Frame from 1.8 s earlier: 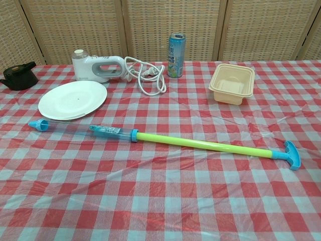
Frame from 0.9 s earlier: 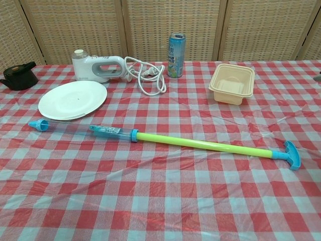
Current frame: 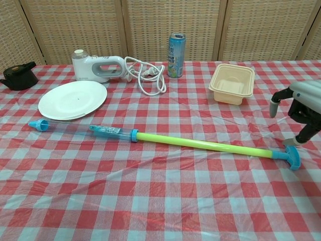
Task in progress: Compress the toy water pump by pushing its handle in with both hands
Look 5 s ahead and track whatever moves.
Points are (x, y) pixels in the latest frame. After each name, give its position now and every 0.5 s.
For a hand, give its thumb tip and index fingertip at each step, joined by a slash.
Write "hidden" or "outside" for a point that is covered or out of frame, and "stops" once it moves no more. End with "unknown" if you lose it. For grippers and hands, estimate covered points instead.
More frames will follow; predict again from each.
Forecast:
green and blue toy water pump: (164, 140) (164, 139) (164, 139) (164, 138) (158, 135) (147, 124) (143, 105) (145, 89) (149, 84) (151, 84) (149, 82)
left robot hand: outside outside outside outside outside outside outside outside (0, 89)/(13, 59) (3, 91)/(15, 66) (10, 92)/(22, 73)
right robot hand: (283, 143)/(272, 117) (276, 151)/(268, 133) (270, 158)/(266, 145) (269, 159)/(268, 148) (265, 150)/(264, 140) (256, 131)/(255, 121) (253, 108)/(253, 97) (255, 93)/(256, 83) (258, 89)/(258, 79) stops

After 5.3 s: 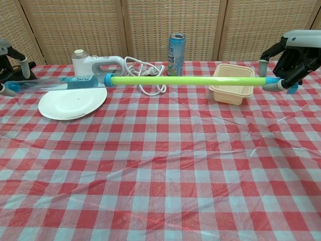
green and blue toy water pump: (149, 80) (149, 81) (149, 85) (153, 90) (158, 95) (161, 101) (160, 106) (160, 109) (167, 132) (172, 147) (172, 147)
left robot hand: (16, 94)/(27, 78) (19, 93)/(25, 84) (25, 94)/(31, 85) (43, 99)/(50, 89) (65, 104)/(71, 94) (80, 107)/(85, 97) (87, 111)/(92, 100) (88, 113)/(94, 103) (83, 124)/(98, 99) (66, 122)/(87, 77) outside
right robot hand: (262, 87)/(262, 77) (262, 87)/(263, 78) (258, 91)/(258, 81) (248, 95)/(247, 85) (240, 100)/(238, 90) (232, 107)/(230, 97) (227, 115)/(225, 104) (226, 118)/(223, 108) (241, 130)/(223, 102) (264, 129)/(235, 83) (302, 115)/(279, 65)

